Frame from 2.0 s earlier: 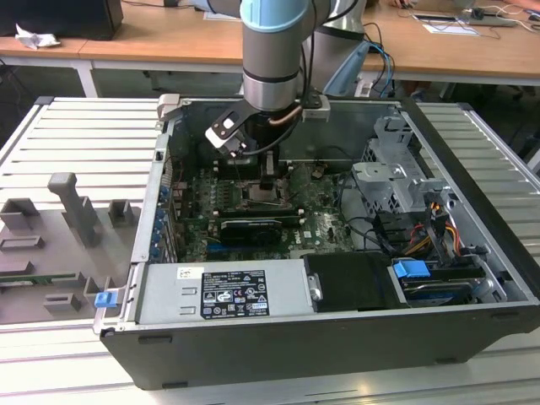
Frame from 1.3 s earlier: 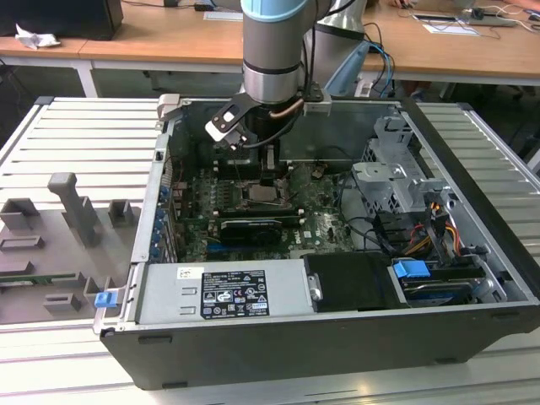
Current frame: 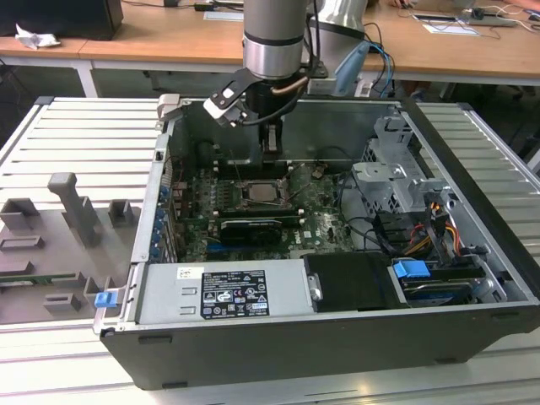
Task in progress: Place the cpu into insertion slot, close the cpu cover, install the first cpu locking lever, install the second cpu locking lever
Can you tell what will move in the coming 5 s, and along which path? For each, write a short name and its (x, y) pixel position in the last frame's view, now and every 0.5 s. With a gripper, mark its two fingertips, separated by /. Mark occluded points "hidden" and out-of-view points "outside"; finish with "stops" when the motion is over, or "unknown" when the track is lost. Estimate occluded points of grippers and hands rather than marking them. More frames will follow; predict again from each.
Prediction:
gripper: (269, 181)/(269, 181) (270, 181)/(270, 180) (280, 180)/(280, 180) (290, 180)/(290, 180) (292, 179)/(292, 178) (295, 178)/(295, 178) (301, 178)/(300, 178) (305, 178)/(305, 178) (316, 178)/(316, 178) (321, 179)/(321, 179) (322, 184)/(321, 184)

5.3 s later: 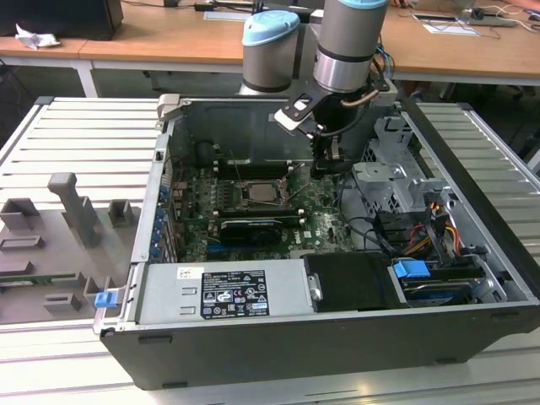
gripper: (319, 186)/(319, 186) (311, 187)/(311, 186) (308, 187)/(308, 187) (306, 187)/(306, 187) (305, 187)/(305, 187) (305, 187)/(305, 187) (304, 187)/(304, 187) (303, 187)/(303, 187) stops

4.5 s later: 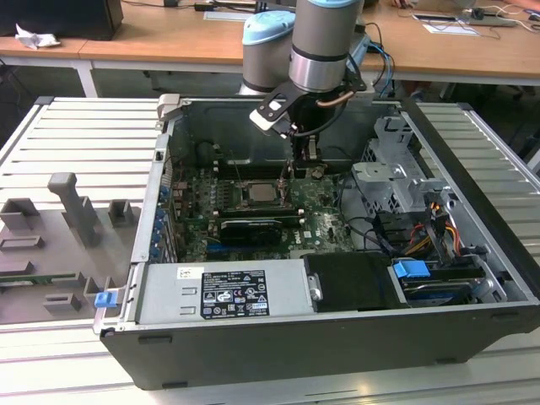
metal CPU socket cover: (286, 179) (286, 179) (285, 179) (284, 179) (282, 180) (277, 183) (271, 186) (266, 189) stops
gripper: (300, 187)/(300, 187) (299, 187)/(299, 187) (298, 187)/(298, 187) (297, 187)/(297, 187) (296, 187)/(296, 187) (295, 187)/(295, 187) (294, 187)/(294, 187) (293, 187)/(293, 187) (291, 188)/(291, 187) (283, 191)/(283, 191) (274, 194)/(274, 194)

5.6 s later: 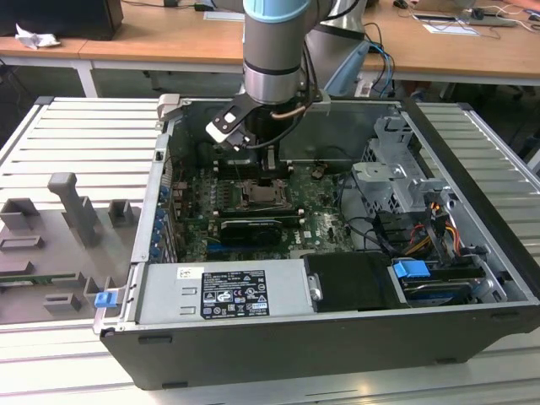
gripper: (265, 197)/(265, 197) (255, 202)/(255, 202) (257, 205)/(257, 204) (259, 203)/(259, 202) (258, 203)/(258, 202) (258, 205)/(258, 204) (260, 203)/(260, 203) (260, 200)/(260, 200) stops

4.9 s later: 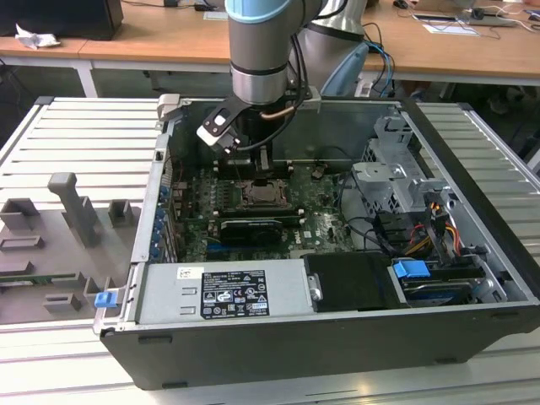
gripper: (261, 196)/(261, 196) (261, 194)/(261, 194) (262, 192)/(261, 191) (262, 188)/(262, 187) (262, 178)/(262, 178) stops

